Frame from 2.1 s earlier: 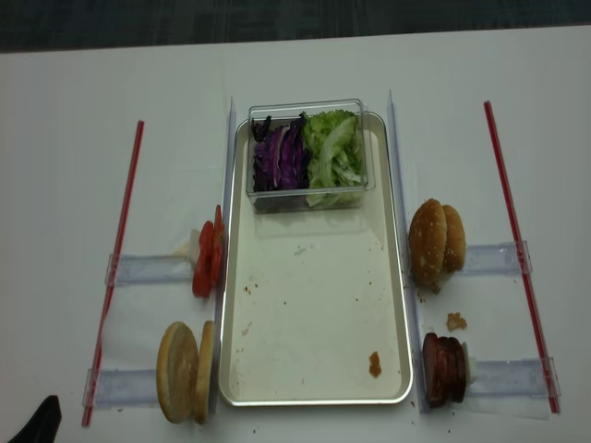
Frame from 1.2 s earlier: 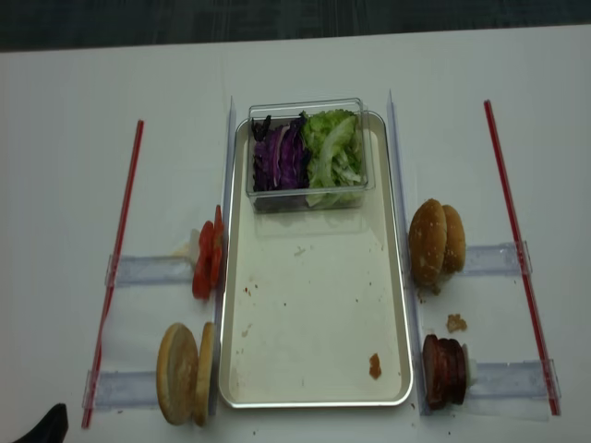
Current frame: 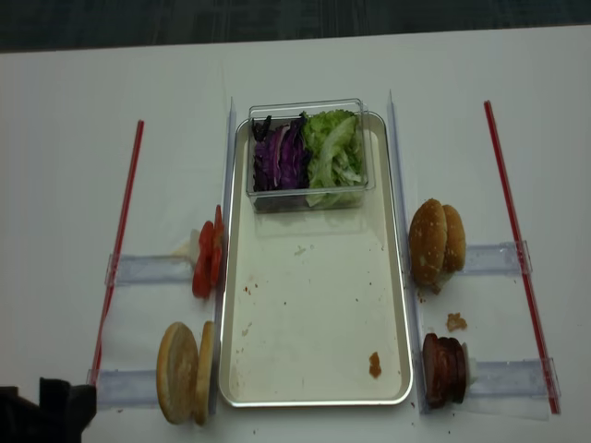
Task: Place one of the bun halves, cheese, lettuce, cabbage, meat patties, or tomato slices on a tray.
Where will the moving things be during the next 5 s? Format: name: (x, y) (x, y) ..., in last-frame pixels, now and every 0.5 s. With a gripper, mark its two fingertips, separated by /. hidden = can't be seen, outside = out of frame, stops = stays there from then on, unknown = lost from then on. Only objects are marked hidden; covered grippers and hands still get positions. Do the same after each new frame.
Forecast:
black gripper: (92, 406)/(57, 408) (102, 364)/(70, 370) (108, 336)/(77, 345) (141, 344)/(109, 349) (179, 358)/(147, 357) (217, 371)/(183, 366) (228, 382)/(187, 373) (239, 393)/(191, 381) (224, 387)/(192, 379) (206, 385)/(187, 378) (198, 382)/(180, 374)

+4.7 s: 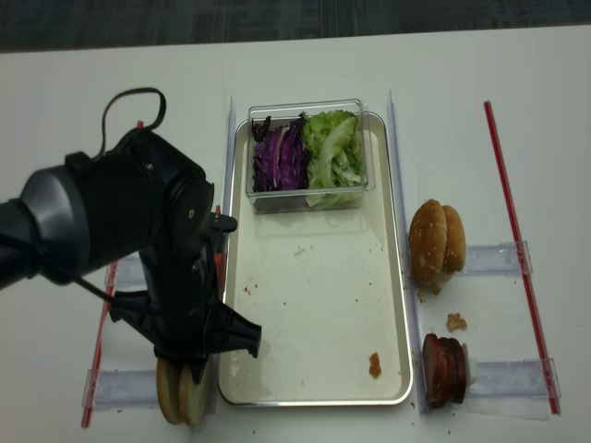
plain bun half: (194, 377) (193, 374) (203, 357) (227, 341) (270, 324) (305, 310) (308, 303) (307, 299) (310, 300) stops
black gripper: (198, 384)/(181, 377) (198, 380)/(180, 372) (205, 363)/(189, 355) (227, 346)/(212, 341) (268, 329)/(252, 328) (302, 313)/(286, 317) (306, 306)/(290, 311) (305, 302)/(289, 307) (307, 303)/(291, 308) stops

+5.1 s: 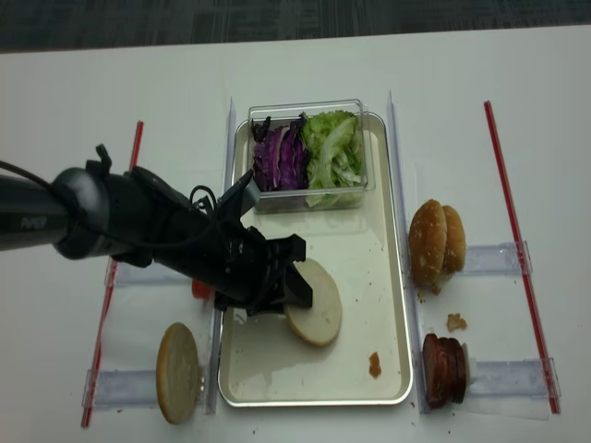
black gripper: (311, 300)/(292, 311) (312, 298)/(292, 312) (310, 295)/(291, 308) (308, 291)/(290, 303) (297, 289)/(277, 299) (277, 279)/(255, 286) (240, 262)/(215, 264) (211, 235)/(186, 233) (192, 220)/(165, 218) (150, 199)/(124, 198) (117, 202)/(90, 203)

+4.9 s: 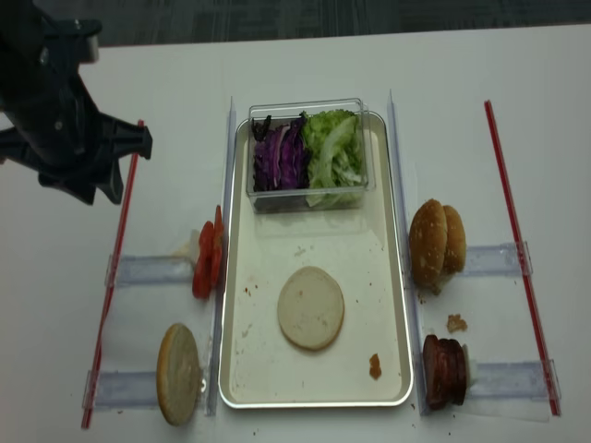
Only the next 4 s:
black gripper: (118, 203)/(90, 204) (114, 195)/(86, 195) (87, 256)/(61, 258) (61, 350)/(36, 355) (44, 372)/(20, 377) (29, 376)/(6, 379) (25, 387)/(0, 387) (31, 396)/(0, 392) (33, 399)/(0, 393)

